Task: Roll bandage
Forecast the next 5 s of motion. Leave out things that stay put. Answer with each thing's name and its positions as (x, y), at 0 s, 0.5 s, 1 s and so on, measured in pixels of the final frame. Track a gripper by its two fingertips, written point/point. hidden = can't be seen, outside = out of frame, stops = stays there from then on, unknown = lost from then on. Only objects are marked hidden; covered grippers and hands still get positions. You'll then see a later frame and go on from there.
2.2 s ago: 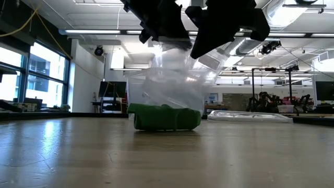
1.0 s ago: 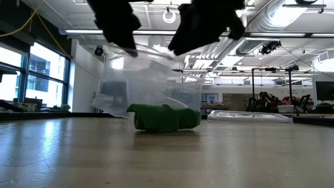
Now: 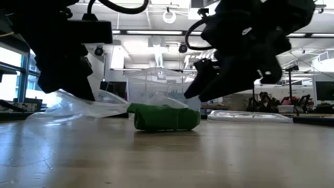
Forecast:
green rolled bandage: (165, 118) (159, 117) (155, 86) (158, 86) (163, 84) (159, 70) (161, 89) (166, 99) (161, 92) (154, 75) (151, 56)
clear plastic zip bag: (81, 108) (72, 108) (80, 110) (86, 108) (94, 105) (103, 103) (102, 99) (102, 91) (106, 79) (112, 67) (108, 50)
robot's left gripper: (95, 102)/(95, 102) (91, 104)/(91, 104) (92, 103)/(92, 103) (119, 104)/(119, 104) (128, 91)/(128, 91) (129, 94)/(129, 94) (133, 92)/(133, 92) (138, 87)/(138, 87) (158, 75)/(158, 75) (158, 73)/(158, 73) (168, 45)/(168, 45)
robot's right gripper: (199, 99)/(186, 97) (186, 118)/(173, 115) (175, 110)/(174, 110) (175, 77)/(174, 77) (183, 100)/(182, 100) (174, 70)/(174, 70) (180, 96)/(180, 96) (185, 104)/(184, 104) (185, 106)/(184, 106) (168, 78)/(168, 79) (163, 59)/(163, 60)

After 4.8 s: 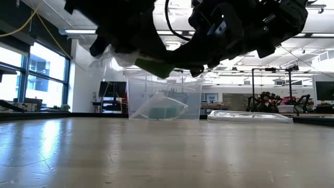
green rolled bandage: (151, 62) (151, 55) (154, 51) (157, 43) (153, 49) (146, 50) (144, 51) (153, 62) (162, 72) (169, 70) (182, 34)
clear plastic zip bag: (114, 58) (109, 47) (116, 48) (121, 47) (123, 51) (123, 54) (125, 58) (126, 70) (127, 81) (131, 79) (150, 48)
robot's left gripper: (170, 59)/(170, 59) (163, 54)/(163, 54) (168, 32)/(168, 32) (163, 29)/(163, 29) (164, 37)/(164, 37) (165, 35)/(165, 35) (166, 30)/(166, 30) (167, 2)/(167, 2) (167, 45)/(167, 45) (168, 65)/(168, 65) (179, 9)/(179, 9)
robot's right gripper: (161, 61)/(161, 61) (165, 57)/(164, 58) (163, 59)/(163, 59) (175, 38)/(175, 38) (170, 52)/(170, 53) (159, 54)/(159, 55) (153, 46)/(155, 50) (159, 16)/(157, 30) (178, 38)/(175, 51) (222, 89)/(208, 91) (230, 44)/(211, 44)

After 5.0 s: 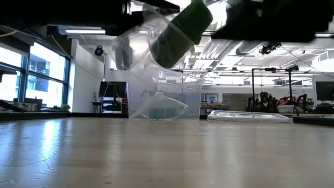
green rolled bandage: (182, 34) (177, 26) (180, 33) (194, 38) (198, 24) (202, 15) (210, 19) (209, 27) (207, 30) (209, 39) (217, 101)
clear plastic zip bag: (150, 48) (157, 37) (153, 42) (163, 56) (174, 36) (184, 23) (195, 35) (195, 41) (198, 41) (198, 60) (189, 98)
robot's left gripper: (179, 9)/(179, 9) outside (184, 6)/(184, 6) outside (197, 8)/(197, 8) outside outside outside (235, 17)/(235, 17) (231, 48)/(231, 48) (228, 68)/(228, 68)
robot's right gripper: (230, 44)/(211, 44) (194, 30)/(188, 25) (229, 33)/(210, 25) (243, 45)/(227, 30) outside (195, 24)/(195, 24) (222, 15)/(222, 15) (211, 39)/(211, 39) (210, 46)/(209, 46) (246, 32)/(230, 44) (272, 61)/(249, 65)

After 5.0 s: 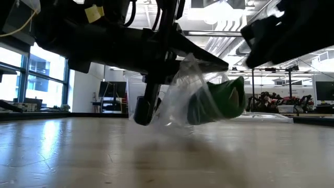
green rolled bandage: (217, 101) (216, 100) (227, 69) (260, 72) (300, 111) (308, 119) (307, 119) (297, 118) (286, 115) (289, 117) (293, 119)
clear plastic zip bag: (189, 98) (190, 95) (213, 68) (252, 67) (289, 96) (296, 102) (295, 102) (288, 105) (282, 109) (284, 110) (286, 112)
robot's left gripper: (228, 68)/(228, 68) (229, 63)/(229, 63) (232, 31)/(232, 24) (191, 24)/(193, 18) outside (256, 27)/(262, 21) (287, 20)/(288, 18) (286, 41)/(286, 40) outside outside (231, 39)/(240, 33)
robot's right gripper: (272, 61)/(249, 65) (223, 110)/(217, 105) (235, 91)/(235, 91) (259, 46)/(259, 46) (247, 40)/(247, 40) (288, 73)/(288, 73) (314, 100)/(297, 100) (308, 121)/(303, 121) (259, 32)/(258, 32) (258, 18)/(258, 18) (280, 35)/(280, 35)

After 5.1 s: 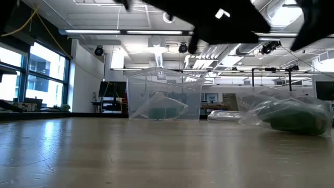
green rolled bandage: (293, 119) (289, 118) (284, 116) (279, 103) (273, 80) (268, 58) (287, 56) (299, 65) (288, 71) (279, 79) (269, 90)
clear plastic zip bag: (286, 112) (281, 113) (276, 114) (272, 102) (268, 82) (264, 62) (283, 65) (291, 70) (282, 65) (273, 69) (262, 78)
robot's left gripper: (256, 38)/(266, 31) (277, 119)/(280, 118) (264, 136)/(265, 136) (264, 135)/(265, 135) (263, 117)/(265, 117) (234, 40)/(243, 37) (254, 32)/(256, 32) (299, 50)/(299, 50) (284, 28)/(290, 22) outside (269, 25)/(289, 16)
robot's right gripper: (289, 46)/(289, 46) (315, 100)/(308, 103) (310, 81)/(300, 89) (295, 100)/(290, 104) (281, 104)/(281, 104) (282, 53)/(281, 53) (287, 32)/(286, 32) (287, 34)/(287, 34) (298, 13)/(297, 13) (298, 21)/(297, 22) (279, 33)/(279, 33)

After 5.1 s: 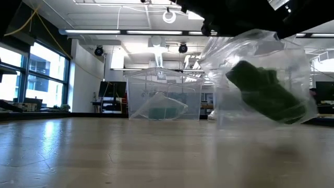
green rolled bandage: (267, 92) (255, 92) (251, 93) (253, 93) (254, 95) (253, 96) (254, 96) (256, 95) (252, 97) (248, 98) (245, 99)
clear plastic zip bag: (260, 79) (249, 79) (245, 78) (245, 81) (245, 83) (244, 84) (245, 85) (246, 85) (243, 83) (240, 82) (238, 80)
robot's left gripper: (266, 33)/(285, 27) (265, 48)/(267, 48) (265, 49)/(265, 49) (265, 48)/(265, 48) (263, 51)/(263, 51) (263, 51)/(263, 51) (263, 51)/(263, 51) (264, 49)/(264, 49) (264, 50)/(264, 50) (261, 52)/(262, 52) (270, 24)/(284, 19)
robot's right gripper: (279, 36)/(278, 36) (282, 37)/(279, 37) (304, 23)/(289, 30) (277, 37)/(276, 38) (282, 7)/(272, 15) (287, 35)/(280, 39) (272, 32)/(271, 32) (265, 22)/(254, 30) (295, 22)/(278, 31) (276, 37)/(276, 37) (274, 34)/(274, 34)

